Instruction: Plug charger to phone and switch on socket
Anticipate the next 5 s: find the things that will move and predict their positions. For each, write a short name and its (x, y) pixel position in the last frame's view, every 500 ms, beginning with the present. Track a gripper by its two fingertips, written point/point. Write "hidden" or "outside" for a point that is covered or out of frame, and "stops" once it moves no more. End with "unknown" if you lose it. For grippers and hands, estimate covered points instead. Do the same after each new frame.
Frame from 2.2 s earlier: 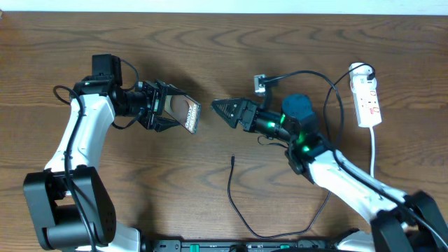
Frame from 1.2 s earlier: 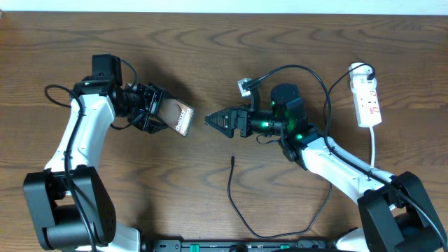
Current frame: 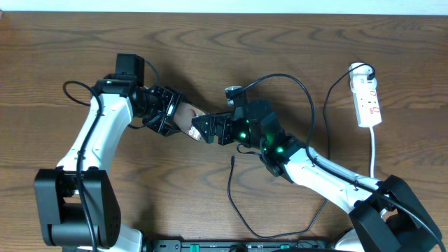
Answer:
Galaxy smartphone: (188, 118) (196, 120) (205, 123) (207, 124) (208, 125) (208, 125) (208, 126) (209, 126) (221, 122) (227, 120) (226, 120)
robot's left gripper: (180, 126)/(190, 104) (189, 129)/(199, 107) (197, 132)/(206, 109) (199, 133)/(209, 111) (199, 133)/(209, 111) (200, 133)/(210, 111) (200, 133)/(210, 111) (200, 134)/(213, 105) (179, 123)/(190, 94) (167, 120)/(179, 92) (167, 119)/(179, 92)
robot's right gripper: (193, 121)/(214, 117) (197, 120)/(217, 120) (196, 122)/(213, 123) (198, 124)/(213, 124) (202, 123)/(210, 124) (205, 123)/(209, 124) (208, 124)/(208, 124) (208, 126)/(208, 126) (226, 120)/(226, 120) stops

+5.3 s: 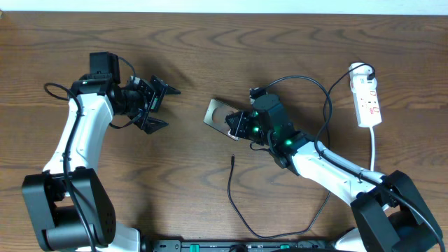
Galaxy smartphone: (226, 120) (227, 120) (227, 120) (227, 121) (224, 122) (218, 119) (211, 105) (213, 90) (216, 79) (214, 75) (213, 75)
robot's left gripper: (167, 119)/(179, 92) (167, 119)/(179, 92) (163, 120)/(176, 93) (162, 120)/(175, 93) (158, 121)/(172, 95) (157, 121)/(172, 95) (156, 116)/(169, 90) (161, 97)/(171, 72) (163, 81)/(168, 55) (171, 69)/(175, 43) (173, 69)/(177, 43)
robot's right gripper: (228, 118)/(228, 118) (228, 119)/(228, 119) (228, 119)/(229, 119) (228, 119)/(229, 119) (227, 121)/(227, 121) (223, 123)/(223, 123) (218, 107)/(219, 108) (221, 88)/(221, 88) (224, 79)/(224, 79) stops

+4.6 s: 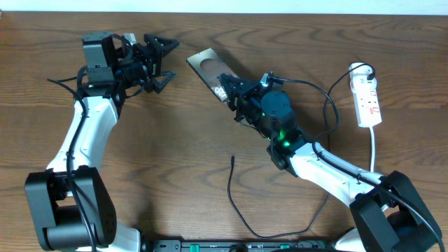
Galaxy smartphone: (214, 75) (213, 75) (213, 75) (209, 77) (207, 75) (202, 79) stops
robot's left gripper: (173, 69)/(177, 43) (173, 69)/(177, 43) (173, 69)/(177, 43) (180, 62)/(185, 37) (188, 63)/(195, 41) (193, 64)/(201, 42) (192, 57)/(198, 35) (193, 54)/(197, 39) (192, 58)/(198, 37) (194, 54)/(198, 42) (195, 54)/(198, 44)
robot's right gripper: (221, 77)/(221, 78) (221, 77)/(221, 78) (221, 77)/(221, 78) (217, 79)/(217, 80) (213, 78)/(213, 79) (207, 81)/(207, 82) stops

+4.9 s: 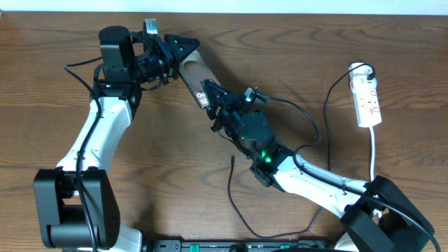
Galaxy smartphone: (200, 79) (200, 78) (200, 78) (200, 77) (200, 77) (200, 77) (200, 78) (198, 79) (192, 76) (178, 76) (158, 78)
robot's left gripper: (194, 54)/(198, 43) (195, 52)/(197, 46) (195, 51)/(197, 47) (195, 50)/(196, 49) (195, 50)/(196, 49) (195, 50)/(196, 49) (196, 50)/(196, 49) (196, 50)/(197, 49) (193, 49)/(193, 48) (161, 44)/(161, 43) (140, 43)/(140, 42)
robot's right gripper: (205, 84)/(205, 84) (205, 82)/(205, 82) (205, 81)/(205, 82) (205, 81)/(205, 82) (205, 81)/(205, 82) (205, 81)/(205, 82) (206, 79)/(204, 86) (209, 71)/(201, 93) (209, 71)/(201, 97) (209, 71)/(201, 97) (208, 77)/(206, 100)

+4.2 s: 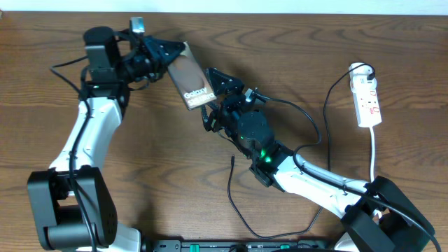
Galaxy smartphone: (190, 76) (170, 77) (150, 78) (134, 79) stops
robot's left gripper: (181, 46)/(182, 45) (152, 43)/(152, 43) (133, 43)/(132, 42) (132, 45)/(132, 45) stops
robot's right gripper: (209, 71)/(201, 97) (209, 72)/(202, 98) (206, 78)/(210, 94) (215, 79)/(225, 82) (220, 86)/(238, 89) (233, 116)/(266, 122) (217, 131)/(249, 136) (214, 145)/(241, 151) (216, 153)/(243, 159) (216, 161)/(240, 167) (221, 162)/(237, 166)

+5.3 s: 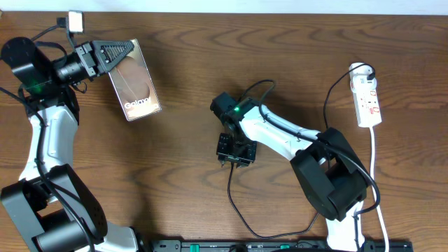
black charger cable: (302, 168) (301, 168) (301, 168) (300, 168) (295, 162) (287, 152) (278, 141) (270, 146) (268, 147) (264, 144) (262, 141)
robot's right gripper: (224, 163)/(235, 166) (226, 164)/(233, 165) (229, 164)/(231, 165) (230, 165)/(230, 165) (223, 148)/(223, 148) (206, 104)/(206, 104) (193, 114)/(193, 114) (177, 132)/(177, 132) (174, 137)/(174, 137) (163, 130)/(163, 130) (160, 125)/(160, 125)

